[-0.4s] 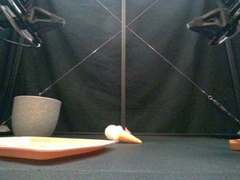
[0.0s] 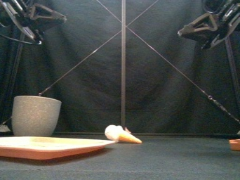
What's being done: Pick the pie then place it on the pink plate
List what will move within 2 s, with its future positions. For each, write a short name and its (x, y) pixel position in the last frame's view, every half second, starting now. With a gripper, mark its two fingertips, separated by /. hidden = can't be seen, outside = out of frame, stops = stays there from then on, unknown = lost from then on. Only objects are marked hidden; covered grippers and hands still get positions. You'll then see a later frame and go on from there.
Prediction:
left gripper: (66, 18)/(65, 21) (66, 21)/(65, 23) (66, 21)/(65, 24) (66, 24)/(65, 26) (65, 27)/(64, 29)
right gripper: (179, 33)/(179, 35) (181, 35)/(175, 54) (209, 34)/(196, 64) outside outside

